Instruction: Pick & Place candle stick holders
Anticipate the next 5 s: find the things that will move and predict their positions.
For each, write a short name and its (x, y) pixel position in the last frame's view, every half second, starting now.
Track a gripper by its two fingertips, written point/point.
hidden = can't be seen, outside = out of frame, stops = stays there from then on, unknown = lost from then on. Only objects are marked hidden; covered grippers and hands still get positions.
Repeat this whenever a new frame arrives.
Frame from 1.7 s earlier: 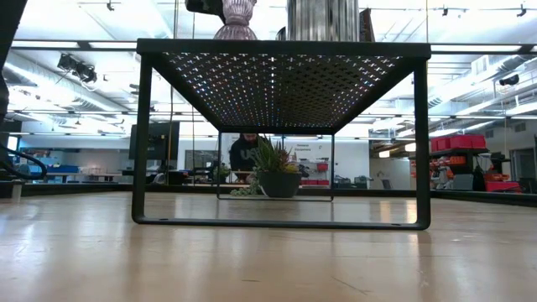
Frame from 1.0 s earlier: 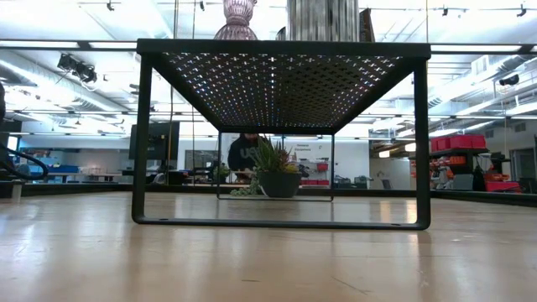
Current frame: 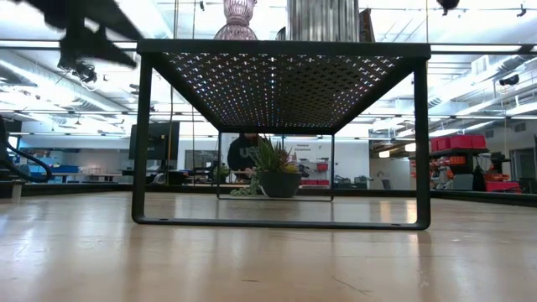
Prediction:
robot's left gripper: (138, 60)/(143, 35) (138, 75)/(143, 57) (134, 80)/(140, 62) (143, 91)/(144, 73) (150, 98)/(147, 80) (152, 112)/(149, 97) stops
robot's right gripper: outside (402, 38)/(402, 59) (392, 37)/(385, 60) (389, 52)/(383, 72) (385, 54)/(380, 71) (378, 49)/(374, 67) (383, 52)/(377, 71) (400, 59)/(387, 83) (410, 72)/(397, 98) outside/(424, 23) outside

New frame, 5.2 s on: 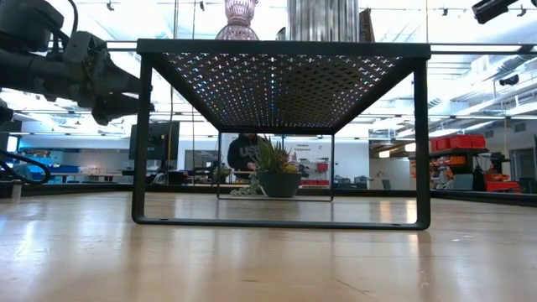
robot's left gripper: (153, 109)/(151, 90) (151, 92)/(148, 71) (151, 92)/(148, 71) (151, 92)/(148, 71) (152, 92)/(148, 71) (152, 92)/(148, 71) (152, 92)/(148, 71) (151, 90)/(146, 68) stops
robot's right gripper: outside outside outside (454, 57)/(432, 74) (443, 66)/(425, 81) stops

